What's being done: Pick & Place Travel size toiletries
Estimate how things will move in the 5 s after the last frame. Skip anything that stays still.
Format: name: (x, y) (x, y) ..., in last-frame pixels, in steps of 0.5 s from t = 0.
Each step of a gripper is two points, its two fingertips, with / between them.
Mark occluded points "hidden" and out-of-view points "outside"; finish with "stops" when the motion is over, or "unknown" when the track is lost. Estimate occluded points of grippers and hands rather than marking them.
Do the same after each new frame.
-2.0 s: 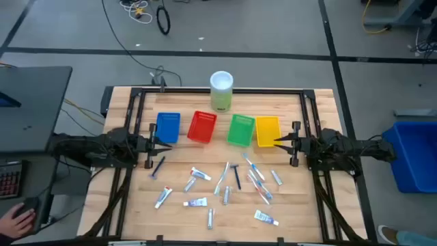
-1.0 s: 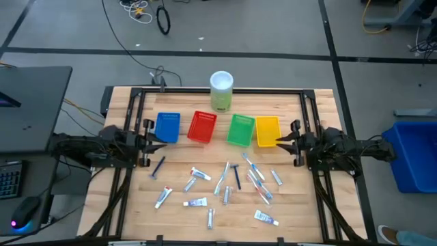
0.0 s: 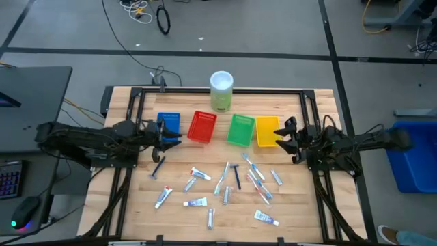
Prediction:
white toothpaste tube: (201, 174) (201, 174) (201, 174) (201, 174) (201, 174) (201, 174) (202, 172) (199, 158) (183, 133) (163, 115) (165, 120)
robot's left gripper: (183, 136)/(182, 142) (182, 135)/(184, 141) (180, 147)/(181, 151) (194, 161)/(194, 168) (202, 170)/(201, 178) (202, 171)/(201, 178) (203, 172)/(203, 175) (205, 158)/(205, 162) (177, 122)/(179, 125) (163, 110)/(165, 112) (166, 118)/(169, 119)
robot's right gripper: (274, 141)/(273, 133) (249, 150)/(247, 142) (237, 156)/(236, 148) (235, 156)/(235, 148) (235, 156)/(235, 148) (235, 153)/(235, 145) stops

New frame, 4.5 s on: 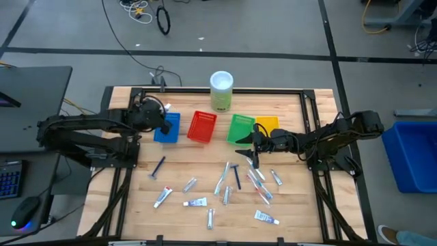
white toothpaste tube: (163, 115) (165, 120) (168, 126) (171, 132) stops
robot's left gripper: (163, 110)/(165, 112) (166, 118)/(169, 119) (166, 125)/(170, 127) (176, 123)/(179, 125) (191, 133)/(192, 136) (193, 144)/(193, 148) (203, 157)/(203, 162) (208, 163)/(208, 170) (197, 169)/(198, 176) (191, 179)/(192, 186) (189, 180)/(190, 188)

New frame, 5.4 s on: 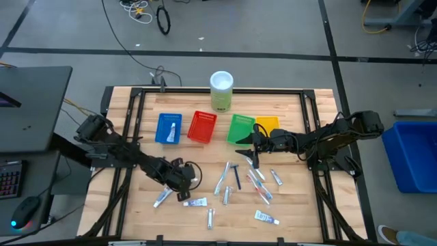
silver nail clipper: (191, 183) hidden hidden hidden hidden hidden (201, 128) stops
robot's left gripper: (191, 180)/(191, 182) (203, 140)/(204, 142) (202, 122)/(204, 123) (201, 126)/(203, 128) (201, 124)/(205, 128) (202, 119)/(205, 123) (182, 122)/(185, 127) (189, 142)/(191, 148) (194, 149)/(196, 155) stops
robot's right gripper: (235, 151)/(236, 143) (235, 151)/(236, 144) (236, 151)/(236, 144) (236, 151)/(237, 144) (236, 151)/(237, 143) (236, 150)/(237, 143) (236, 151)/(237, 143) (236, 151)/(237, 143) (230, 157)/(230, 149) (240, 170)/(242, 163) (252, 165)/(256, 159)

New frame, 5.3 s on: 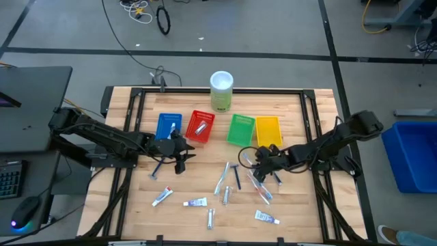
wrapped blue and white toothbrush: (254, 167) (254, 167) (250, 161) (241, 137) (239, 126) stops
dark disposable razor: (236, 176) (236, 176) (236, 179) (234, 190) stops
robot's left gripper: (195, 149)/(196, 155) (195, 149)/(196, 155) (195, 149)/(196, 155) (195, 149)/(196, 155) (195, 149)/(196, 155) (195, 149)/(196, 155) (195, 149)/(196, 155) (195, 147)/(196, 153) (195, 146)/(197, 152) (197, 152)/(198, 158) (203, 156)/(204, 161)
robot's right gripper: (253, 166)/(256, 160) (251, 167)/(253, 162) (248, 171)/(249, 170) (237, 132)/(239, 131) (239, 124)/(241, 123) (237, 124)/(243, 120) (231, 136)/(235, 130) (252, 160)/(256, 154) (263, 174)/(267, 169) (251, 176)/(255, 169) (255, 199)/(256, 192)

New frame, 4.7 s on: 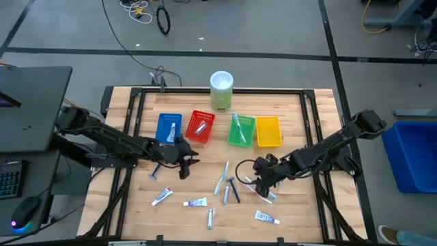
dark disposable razor: (234, 190) (234, 190) (234, 190) (234, 190) (234, 190) (234, 190) (234, 190) (235, 188) (237, 186) (237, 175) (239, 167)
wrapped grey-blue toothbrush: (260, 187) (260, 187) (260, 187) (260, 187) (260, 187) (260, 187) (260, 187) (260, 187) (261, 187) (264, 186) (268, 182)
robot's left gripper: (199, 155)/(200, 160) (206, 155)/(207, 161) (208, 159)/(208, 165) (211, 168)/(211, 174) (208, 167)/(208, 175) (204, 157)/(204, 167) (196, 147)/(197, 157) (196, 148)/(197, 158) (196, 152)/(197, 162) stops
robot's right gripper: (252, 182)/(255, 175) (257, 206)/(257, 198) (259, 207)/(259, 200) (255, 202)/(256, 192) (251, 196)/(252, 186) (250, 194)/(252, 185) (253, 183)/(256, 175) (233, 190)/(235, 181) (234, 185)/(236, 178) (235, 172)/(236, 169) (236, 163)/(236, 162)

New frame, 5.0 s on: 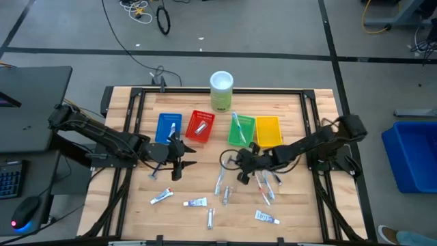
dark disposable razor: (239, 167) (264, 141) (267, 137) (270, 133) stops
robot's left gripper: (196, 152)/(197, 162) (196, 151)/(197, 161) (196, 150)/(197, 160) (196, 150)/(197, 160) (197, 170)/(197, 179) (172, 182)/(175, 190) (160, 192)/(164, 200) (162, 191)/(164, 197) (177, 182)/(178, 185) (177, 137)/(179, 140) (174, 119)/(177, 122)
robot's right gripper: (236, 163)/(236, 162) (265, 132)/(265, 132) (266, 130)/(267, 129) (264, 130)/(269, 127) (247, 115)/(252, 110) (246, 110)/(250, 107) (247, 102)/(252, 98) (247, 102)/(251, 99) (247, 102)/(251, 99) (247, 103)/(251, 99) (244, 107)/(247, 103)

